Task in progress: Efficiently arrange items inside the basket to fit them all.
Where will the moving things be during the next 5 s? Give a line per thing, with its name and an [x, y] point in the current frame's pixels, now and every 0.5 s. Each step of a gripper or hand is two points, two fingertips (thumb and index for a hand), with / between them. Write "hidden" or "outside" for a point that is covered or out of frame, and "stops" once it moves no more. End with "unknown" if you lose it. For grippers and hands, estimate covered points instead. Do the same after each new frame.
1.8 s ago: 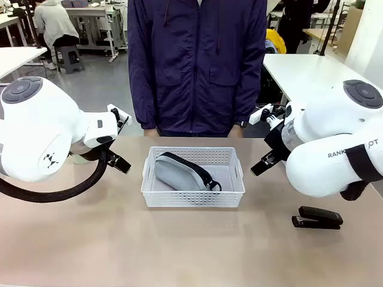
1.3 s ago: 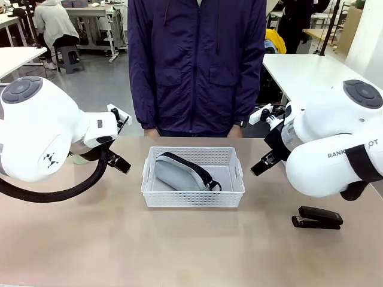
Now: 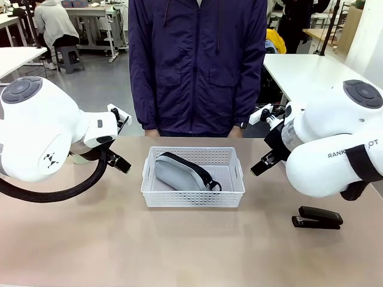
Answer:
grey pouch with black zipper: [183, 174] [183, 174] [183, 174] [184, 173] [206, 170] [217, 170] [219, 173] stops
hand on the left: [160, 142]/[156, 151] [160, 142]/[156, 151] [166, 147]/[162, 157] [172, 151]/[169, 163] [202, 138]/[197, 151] [214, 135]/[208, 150] [214, 139]/[209, 156] [186, 141]/[181, 155] [158, 143]/[153, 153] [141, 144]/[136, 153] [141, 145]/[137, 154]
hand on the right: [227, 142]/[231, 151] [227, 142]/[231, 151] [211, 151]/[208, 158] [195, 159]/[186, 166] [215, 157]/[206, 164] [222, 157]/[214, 164] [222, 157]/[214, 163] [218, 150]/[215, 158] [214, 144]/[215, 153] [213, 141]/[217, 150] [215, 142]/[219, 151]
robot's left gripper: [127, 171]/[107, 158] [125, 164]/[106, 151] [74, 118]/[58, 128] outside outside outside stops
robot's right gripper: [272, 157]/[253, 171] [269, 156]/[252, 168] [348, 146]/[338, 137] outside outside outside outside outside [362, 146]/[333, 140] [324, 142]/[299, 141] [312, 138]/[289, 139]

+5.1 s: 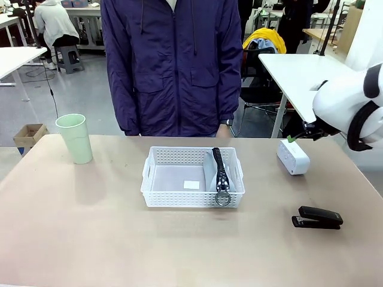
white power strip: [293, 157] [293, 157] [293, 157] [293, 157] [294, 157] [303, 155] [327, 150] [335, 151] [320, 161] [258, 144] [207, 152]
hand on the left: [142, 145]/[138, 154] [151, 143]/[147, 152] [168, 142]/[164, 151] [164, 142]/[160, 151] [159, 143]/[155, 152] [158, 143]/[154, 152] [161, 143]/[157, 151] [164, 142]/[160, 151] stops
hand on the right: [214, 141]/[218, 150] [221, 142]/[226, 151] [238, 143]/[242, 152] [234, 143]/[238, 152] [229, 143]/[233, 152] stops
robot's right gripper: [311, 138]/[288, 139] [303, 145]/[282, 145] [299, 154]/[278, 153] [292, 159]/[282, 159] [289, 157]/[286, 157] [294, 157]/[283, 156] [319, 152]/[307, 151] [349, 149]/[336, 151] [319, 161]/[315, 168] [256, 140]/[250, 149] [204, 151]/[201, 162]

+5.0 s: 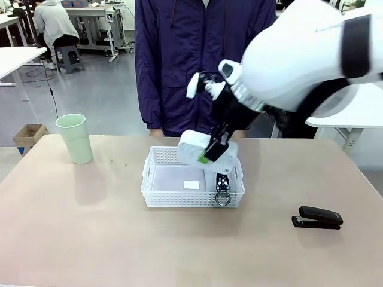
white power strip: [207, 152] [184, 172] [183, 172] [183, 173] [183, 173] [183, 174] [183, 174] [182, 177] [181, 183] [180, 188] [180, 190]
hand on the left: [165, 141]/[160, 150] [165, 141]/[160, 150] [165, 141]/[160, 150] [164, 141]/[160, 150] [164, 141]/[160, 150] [164, 140]/[160, 149] [167, 133]/[164, 141] [170, 137]/[167, 147] [172, 148]/[171, 163] [174, 160]/[174, 179] [175, 149]/[174, 165]
hand on the right: [230, 142]/[234, 151] outside outside outside outside outside [212, 133]/[216, 139] [206, 140]/[208, 148] [196, 151]/[195, 164] [186, 162]/[182, 180] [189, 150]/[188, 164]
robot's right gripper: [204, 151]/[201, 162] [181, 170]/[180, 182] [180, 171]/[180, 182] [182, 169]/[181, 180] [181, 170]/[179, 181] [183, 165]/[180, 182] [175, 142]/[170, 159] [231, 103]/[223, 116] [350, 98]/[342, 91] outside outside

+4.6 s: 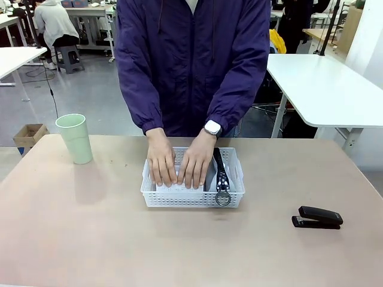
hand on the left: [175, 162]/[175, 182] [175, 146]/[174, 160] [176, 130]/[173, 139] [169, 128]/[166, 134] [159, 135]/[155, 142] [148, 141]/[144, 149] [145, 144]/[141, 152] [155, 144]/[151, 152] [164, 144]/[159, 152] stops
hand on the right: [184, 164]/[180, 184] [190, 146]/[190, 159] [196, 128]/[200, 135] [202, 126]/[207, 131] [207, 133]/[212, 139] [213, 140]/[218, 148] [217, 142]/[221, 151] [226, 142]/[231, 151] [235, 143]/[239, 152] stops
robot's right gripper: outside outside outside outside outside [357, 162]/[351, 175] [324, 169]/[320, 189] [320, 182]/[317, 202] [320, 183]/[317, 203] [322, 187]/[321, 206] [316, 193]/[325, 216]

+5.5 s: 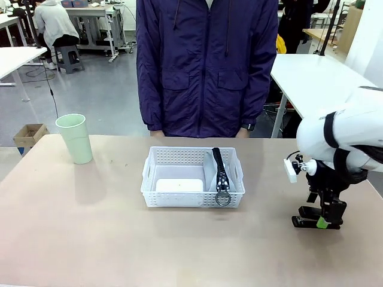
black stapler: [318, 218] [318, 218] [317, 218] [315, 213] [316, 213] [318, 215] [329, 214] [342, 213] [329, 206] [328, 209] [292, 192]
hand on the right: [235, 143]/[239, 152] [235, 143]/[239, 152] [235, 143]/[239, 152] [235, 143]/[239, 152] [235, 143]/[239, 152] [233, 143]/[238, 152] [232, 143]/[236, 152] [230, 142]/[234, 151] stops
robot's right gripper: [312, 203]/[321, 226] [310, 208]/[320, 232] [309, 212]/[318, 231] [312, 220]/[314, 224] [313, 219]/[316, 225] [315, 222]/[317, 227] [322, 223]/[325, 228] [334, 227]/[334, 229] [320, 220]/[318, 220] [321, 224]/[320, 224] [297, 213]/[297, 216]

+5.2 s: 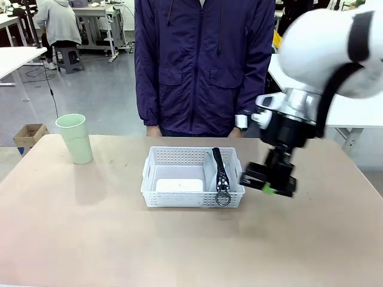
black stapler: [269, 180] [215, 161] [195, 160] [187, 154] [183, 149] [182, 153] [183, 160] [183, 167] [183, 171] [184, 175] [185, 179]
robot's right gripper: [267, 196]/[268, 199] [207, 175]/[208, 178] [192, 171]/[192, 173] [187, 165]/[187, 168] [182, 161]/[182, 163] [181, 160]/[181, 163] [183, 165]/[183, 168] [183, 175]/[183, 178] [181, 181]/[181, 183] [183, 176]/[184, 183] [185, 178]/[185, 184]

